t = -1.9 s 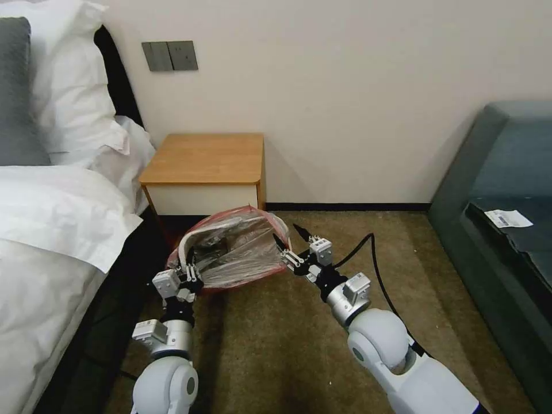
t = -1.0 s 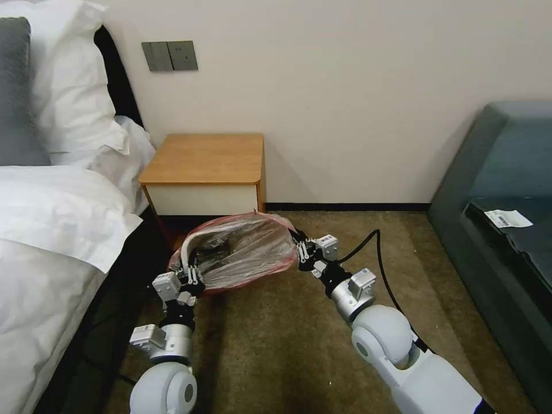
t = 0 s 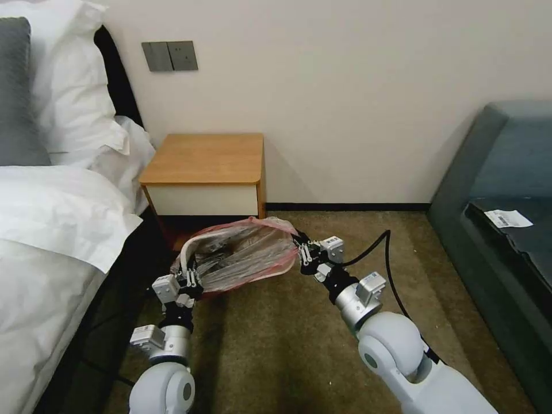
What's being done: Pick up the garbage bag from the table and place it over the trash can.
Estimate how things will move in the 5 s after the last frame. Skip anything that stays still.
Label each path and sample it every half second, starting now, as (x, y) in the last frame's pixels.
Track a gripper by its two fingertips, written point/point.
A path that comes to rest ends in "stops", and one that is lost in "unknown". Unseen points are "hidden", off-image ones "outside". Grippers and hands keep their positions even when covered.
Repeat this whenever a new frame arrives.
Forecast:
clear garbage bag with red drawstring: (236, 254) (238, 261) (240, 260) (237, 259) (230, 257) (229, 255) (230, 254) (233, 252) (240, 252) (248, 251) (252, 251)
pale green trash can: (235, 258) (233, 263) (237, 263) (237, 263) (229, 257) (227, 256) (227, 254) (230, 251) (239, 250) (248, 251) (252, 251)
robot's left gripper: (186, 253)/(189, 252) (184, 256)/(187, 255) (186, 256)/(189, 255) (190, 260)/(193, 259) (176, 238)/(179, 237) (174, 242)/(176, 240) (171, 239)/(173, 237) (170, 233)/(173, 229) (183, 236)/(185, 231) (197, 244)/(198, 239) (214, 252)/(215, 247)
robot's right gripper: (296, 228)/(295, 228) (298, 226)/(297, 226) (296, 225)/(296, 225) (306, 217)/(305, 217) (304, 234)/(304, 234) (288, 246)/(287, 246) (291, 244)/(291, 244) (289, 256)/(289, 256) (297, 249)/(295, 250) (299, 246)/(299, 246) (298, 242)/(298, 242)

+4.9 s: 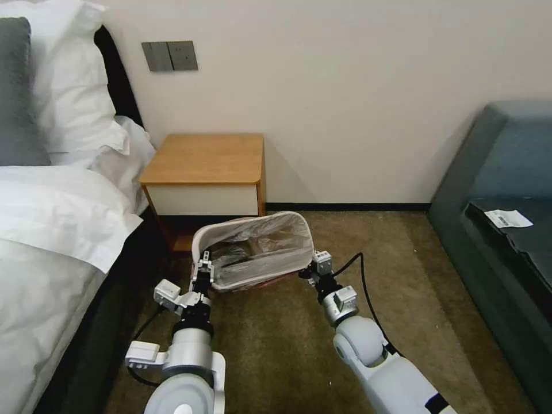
clear garbage bag with red drawstring: (252, 251) (253, 249) (252, 241) (251, 238) (251, 239) (250, 235) (250, 232) (250, 234) (250, 244) (251, 253) (251, 258)
pale green trash can: (252, 251) (253, 249) (252, 241) (251, 238) (251, 239) (250, 236) (250, 233) (250, 235) (250, 245) (251, 254) (253, 260)
robot's left gripper: (211, 249)/(212, 244) (207, 239)/(208, 234) (203, 230)/(204, 225) (203, 232)/(204, 227) (206, 238)/(206, 233) (208, 242)/(208, 236) (201, 229)/(201, 224) (204, 235)/(205, 232) (205, 241)/(206, 239) (206, 255)/(208, 254) (211, 254)/(214, 253)
robot's right gripper: (298, 242)/(298, 242) (300, 242)/(300, 242) (299, 234)/(299, 234) (298, 226)/(298, 226) (292, 229)/(292, 229) (292, 234)/(292, 234) (305, 235)/(296, 234) (319, 236)/(293, 236) (338, 233)/(304, 235) (348, 211)/(309, 218) (284, 221)/(266, 243)

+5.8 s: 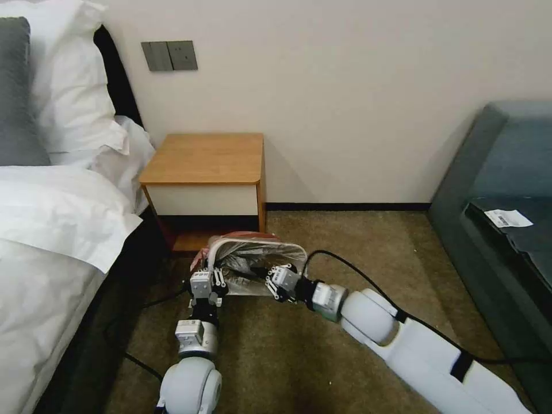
clear garbage bag with red drawstring: (251, 265) (254, 270) (258, 276) (257, 276) (248, 273) (262, 286) (276, 299) (277, 299) (270, 293) (266, 285) (265, 284)
pale green trash can: (256, 268) (260, 274) (264, 280) (263, 280) (254, 277) (265, 288) (276, 299) (277, 300) (270, 297) (267, 293) (267, 292)
robot's left gripper: (213, 250)/(216, 250) (215, 255)/(217, 255) (220, 260)/(223, 260) (217, 260)/(220, 260) (210, 259)/(213, 259) (233, 276)/(235, 275) (237, 283)/(240, 282) (234, 285)/(241, 284) (222, 288)/(248, 282) (215, 285)/(247, 280) (208, 250)/(242, 251)
robot's right gripper: (253, 269)/(253, 270) (248, 263)/(247, 263) (245, 269)/(245, 269) (244, 266)/(244, 266) (246, 266)/(246, 266) (286, 208)/(286, 208) (309, 208)/(291, 215) (313, 212)/(276, 227) (319, 215)/(281, 227) (333, 233)/(296, 238) (339, 244)/(303, 248)

